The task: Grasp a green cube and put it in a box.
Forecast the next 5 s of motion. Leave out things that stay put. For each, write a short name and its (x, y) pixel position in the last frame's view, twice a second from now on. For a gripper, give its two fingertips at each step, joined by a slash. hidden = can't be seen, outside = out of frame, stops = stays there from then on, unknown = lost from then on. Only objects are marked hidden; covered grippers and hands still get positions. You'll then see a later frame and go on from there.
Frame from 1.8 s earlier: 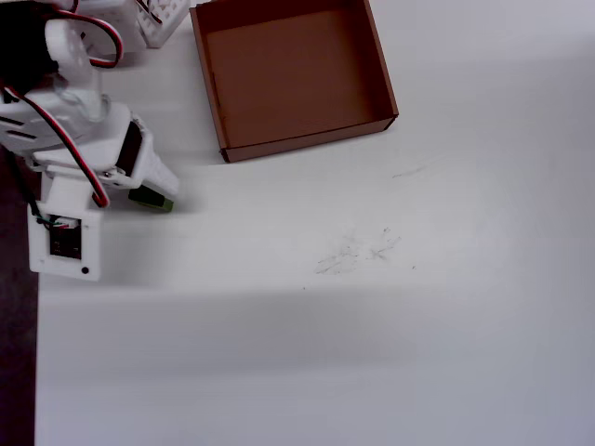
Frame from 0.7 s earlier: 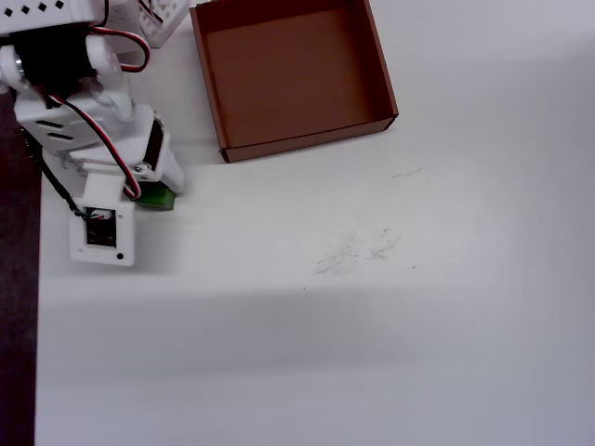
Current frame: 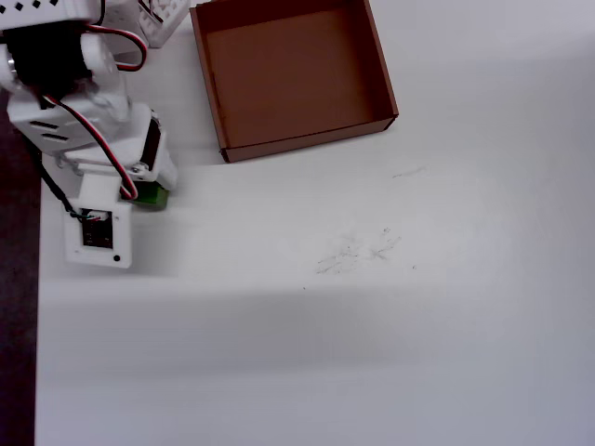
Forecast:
green cube: (150, 187) hidden hidden (258, 81) hidden hidden (258, 81) stops
white robot gripper: (172, 187)/(131, 183) (209, 143)/(170, 147) (246, 99)/(209, 111) (270, 81)/(233, 95) (281, 71)/(240, 89) (292, 65)/(239, 94) (256, 102)/(187, 122) (190, 117)/(142, 124) (160, 116)/(138, 119) (153, 118)/(138, 121) (149, 118)/(137, 121)

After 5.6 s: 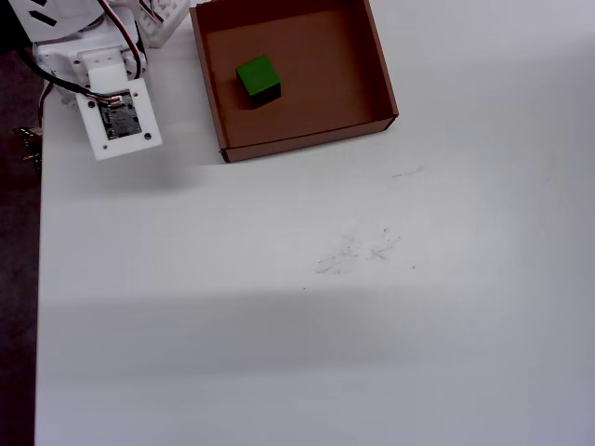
white robot gripper: (144, 118)/(136, 121) (156, 118)/(138, 121) (165, 125)/(138, 128) stops

